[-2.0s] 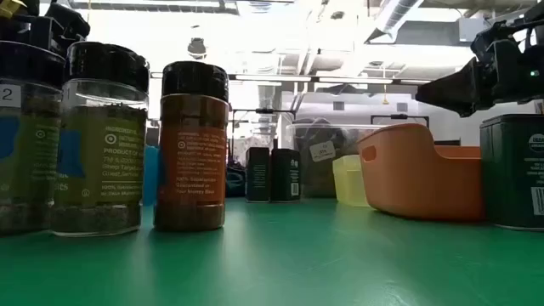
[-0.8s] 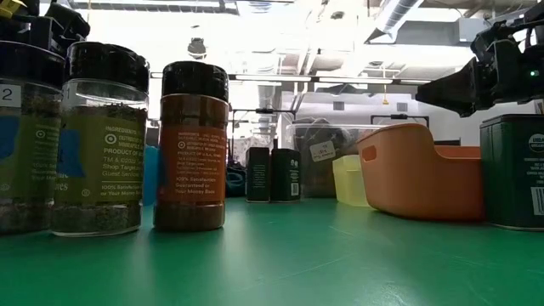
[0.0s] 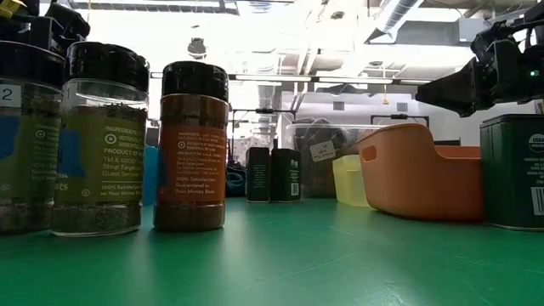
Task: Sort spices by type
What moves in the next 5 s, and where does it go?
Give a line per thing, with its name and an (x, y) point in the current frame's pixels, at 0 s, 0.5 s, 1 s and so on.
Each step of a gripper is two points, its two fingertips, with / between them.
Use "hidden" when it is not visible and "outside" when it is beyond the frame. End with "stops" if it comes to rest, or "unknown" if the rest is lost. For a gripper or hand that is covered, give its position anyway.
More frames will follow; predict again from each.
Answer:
dark green spice tin: (515, 172) (515, 172) (515, 172) (515, 172) (515, 172) (515, 172) (515, 172) (515, 172) (515, 172) (516, 172) (516, 144)
robot's left gripper: (145, 86)/(138, 81) (145, 86)/(138, 81) (145, 84)/(140, 73) (141, 77)/(133, 64) (132, 60)/(119, 42) (147, 75)/(142, 63) (175, 57)/(172, 44) (169, 57)/(160, 43) (145, 62)/(132, 45) (137, 63)/(122, 45) (136, 62)/(120, 44)
robot's right gripper: (416, 93)/(414, 99) (416, 93)/(414, 99) (416, 93)/(414, 99) (415, 84)/(413, 93) (421, 68)/(416, 86) (407, 68)/(399, 77) (492, 59)/(445, 75) (532, 95)/(475, 105) outside/(492, 124) outside/(504, 149) outside/(525, 146)

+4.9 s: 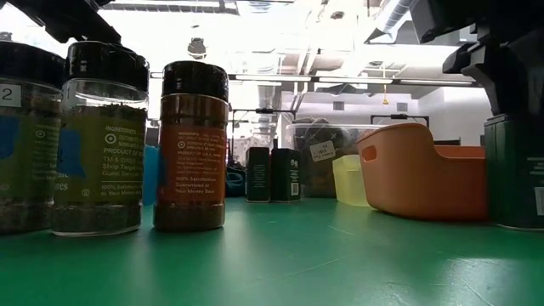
dark green spice tin: (518, 172) (505, 36) (360, 82) (357, 121) (353, 159) (355, 174) stops
robot's left gripper: (136, 62)/(120, 44) (133, 65)/(118, 45) (144, 70)/(139, 54) (147, 60)/(147, 58) (139, 61)/(132, 55) (121, 49)/(104, 41) (100, 47)/(66, 34) (86, 34)/(44, 17) (84, 51)/(43, 38) (84, 57)/(43, 46) (84, 57)/(43, 46)
robot's right gripper: outside/(520, 150) (489, 1)/(461, 23) (355, 76)/(360, 77) (354, 122)/(365, 123) (340, 148)/(359, 150) (355, 125)/(378, 126) (468, 67)/(484, 75) outside outside outside outside

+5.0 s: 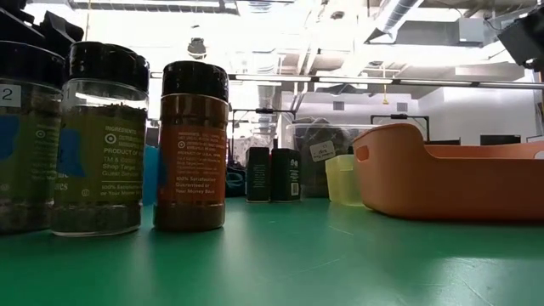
robot's left gripper: (84, 57)/(43, 46) (81, 64)/(41, 52) (75, 58)/(30, 40) (68, 61)/(20, 41) (83, 44)/(44, 25) (82, 51)/(43, 35) (81, 60)/(43, 46) (82, 57)/(43, 46) (82, 46)/(44, 36) (100, 22)/(72, 10) (99, 20)/outside
robot's right gripper: outside outside outside outside outside outside outside outside outside/(529, 98) outside outside/(520, 99)

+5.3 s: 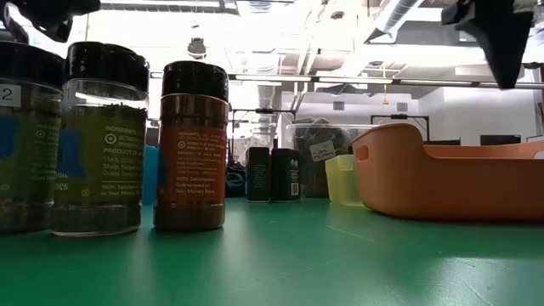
dark green spice tin: hidden hidden hidden hidden hidden hidden hidden (379, 115) (380, 153) hidden hidden
robot's left gripper: (96, 2)/outside (90, 8)/outside (85, 6)/outside (85, 8)/outside (85, 8)/outside (85, 7)/outside (90, 8)/outside (84, 7)/outside (78, 4)/outside stops
robot's right gripper: outside/(507, 88) outside outside outside outside (536, 51)/(496, 66) (384, 96)/(392, 96) (386, 118)/(395, 116) (381, 151)/(391, 149) (372, 153)/(384, 152) (375, 153)/(389, 151)

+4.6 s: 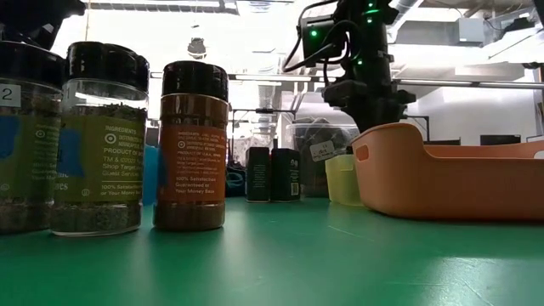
dark green spice tin: (286, 175) (286, 175) (286, 175) (286, 175) (286, 175) (286, 175) (286, 175) (287, 175) (292, 164) (292, 115) (319, 88)
robot's left gripper: (78, 5)/outside (78, 5)/outside (80, 6)/outside (101, 14)/outside (98, 15)/outside (94, 13)/outside (94, 12)/outside (93, 14)/outside (92, 18)/outside (93, 17)/outside (86, 14)/outside
robot's right gripper: (371, 153)/(385, 152) (378, 153)/(392, 151) (354, 123)/(367, 127) (312, 110)/(308, 114) (304, 140)/(283, 132) (298, 148)/(277, 140) (292, 153)/(272, 146) (298, 175)/(276, 168) (295, 171)/(284, 168) (297, 103)/(291, 104) (327, 91)/(333, 94)

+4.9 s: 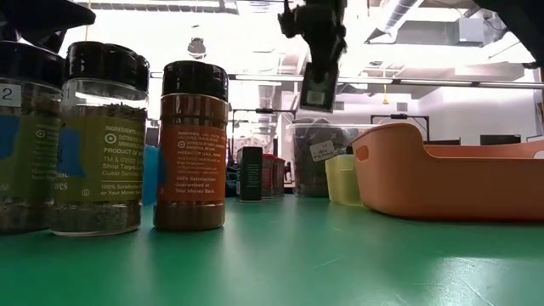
robot's left gripper: (89, 16)/outside (87, 14)/outside (110, 27)/outside (111, 27)/(85, 1) (110, 27)/outside (109, 27)/outside (118, 28)/(95, 2) (117, 17)/outside (114, 28)/(96, 1) (103, 26)/(85, 0) (101, 27)/(89, 7)
robot's right gripper: (317, 86)/(321, 89) (398, 110)/(406, 110) (400, 151)/(411, 149) (399, 164)/(412, 161) (400, 150)/(415, 146) (351, 91)/(367, 93) (288, 75)/(304, 85) (254, 79)/(271, 90) (237, 83)/(252, 92) (226, 70)/(240, 80) (224, 83)/(239, 88)

